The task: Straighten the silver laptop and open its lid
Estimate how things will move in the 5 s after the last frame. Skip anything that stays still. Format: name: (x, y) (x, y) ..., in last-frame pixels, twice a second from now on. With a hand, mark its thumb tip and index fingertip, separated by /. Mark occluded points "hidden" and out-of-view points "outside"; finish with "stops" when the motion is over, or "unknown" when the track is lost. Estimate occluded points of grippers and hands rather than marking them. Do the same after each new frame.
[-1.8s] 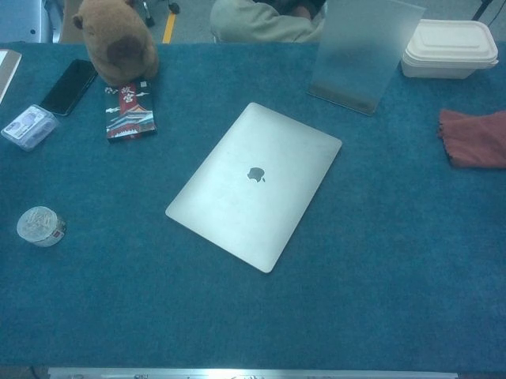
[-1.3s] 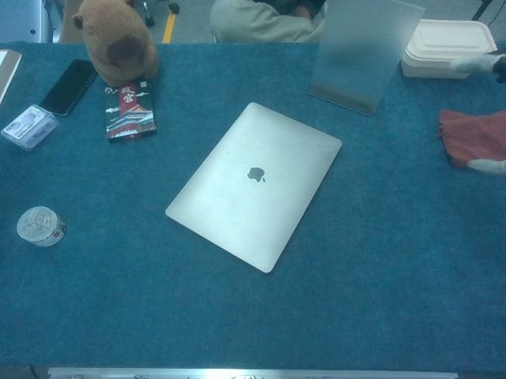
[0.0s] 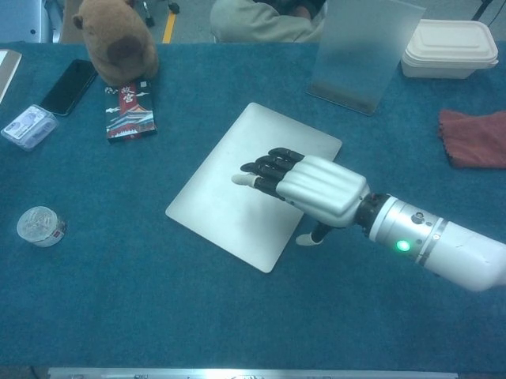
silver laptop: (255, 184) (255, 184) (255, 184) (243, 180) (232, 169) (224, 163) stops
right robot hand: (300, 240)/(235, 179) (295, 246)/(232, 187) (290, 247)/(229, 191) (264, 242)/(206, 189) (238, 231)/(183, 178) (218, 223)/(166, 168) (219, 178)/(178, 131) (224, 125)/(193, 91) (223, 105)/(197, 79) (233, 101)/(212, 77) (240, 100)/(220, 76)

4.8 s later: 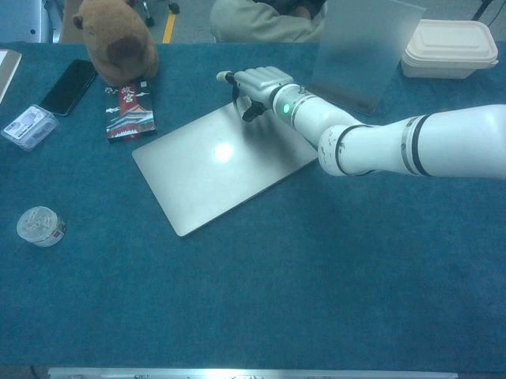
silver laptop: (222, 161) (222, 161) (224, 163) (224, 174) (232, 203) stops
right robot hand: (240, 100)/(220, 77) (240, 99)/(221, 76) (242, 102)/(222, 79) (250, 114)/(227, 91) (270, 124)/(244, 100) (261, 137)/(234, 93) (221, 200)/(180, 126) (195, 248)/(135, 177) (184, 270)/(125, 207) (178, 268)/(123, 211) (175, 267)/(121, 211)

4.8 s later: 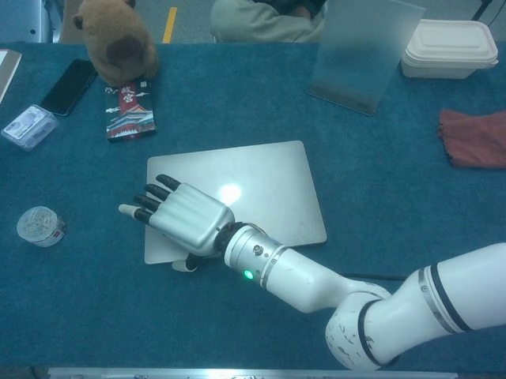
silver laptop: (232, 203) (232, 203) (236, 195) (240, 190) (240, 190) (240, 190) (238, 187) (231, 178) (225, 166) (224, 163) (223, 160)
right robot hand: (175, 265)/(122, 208) (175, 268)/(120, 214) (183, 257)/(134, 202) (198, 243)/(148, 185) (232, 246)/(184, 186) (244, 243)/(198, 186) (242, 238)/(199, 188) (229, 219)/(190, 183) (219, 194)/(178, 158) (217, 180)/(175, 142) (215, 166)/(173, 126)

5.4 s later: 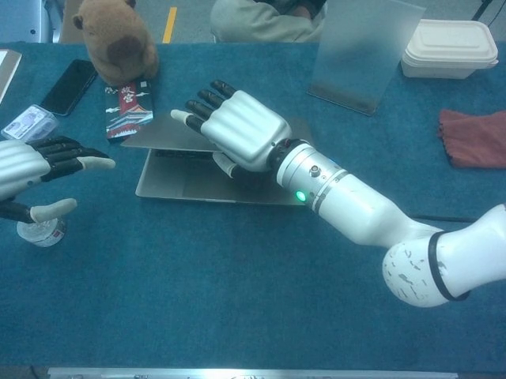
silver laptop: (222, 159) (222, 158) (223, 159) (224, 155) (225, 150) (226, 124) (227, 110) stops
left robot hand: (74, 203)/(111, 164) (109, 212)/(146, 180) (135, 223)/(166, 193) (141, 229)/(170, 200) (142, 232)/(172, 205) (141, 232)/(171, 204) (140, 230)/(170, 204) (126, 213)/(156, 182) (65, 161)/(86, 109) (6, 120)/(12, 50) outside
right robot hand: (215, 156)/(174, 114) (214, 148)/(173, 105) (215, 144)/(174, 101) (221, 125)/(182, 80) (229, 102)/(192, 54) (250, 61)/(218, 15) (266, 35)/(235, 0) (273, 23)/(248, 0) (327, 23)/(310, 0) (446, 56)/(440, 3) (504, 93)/(504, 8)

